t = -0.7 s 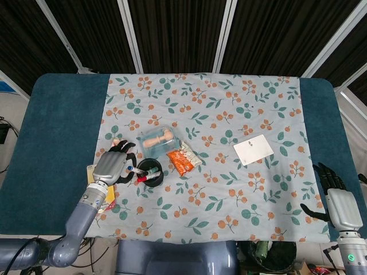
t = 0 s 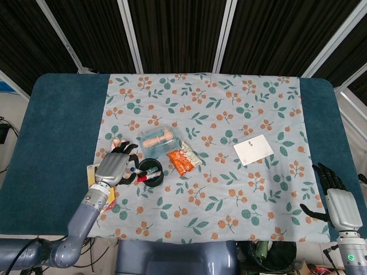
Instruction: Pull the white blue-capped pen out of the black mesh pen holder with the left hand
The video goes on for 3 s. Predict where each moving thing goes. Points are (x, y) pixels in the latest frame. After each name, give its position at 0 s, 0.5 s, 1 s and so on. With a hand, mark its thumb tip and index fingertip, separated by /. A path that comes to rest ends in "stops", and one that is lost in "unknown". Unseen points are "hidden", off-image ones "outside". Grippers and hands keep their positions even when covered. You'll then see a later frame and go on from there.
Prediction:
white blue-capped pen: (142, 173) (142, 173) (143, 172) (132, 156) (117, 150) (114, 159) (114, 162)
left robot hand: (135, 173)/(137, 168) (135, 173)/(137, 168) (136, 172)/(138, 167) (123, 157)/(125, 151) (108, 151)/(110, 146) (108, 160)/(110, 147) (110, 163)/(112, 137)

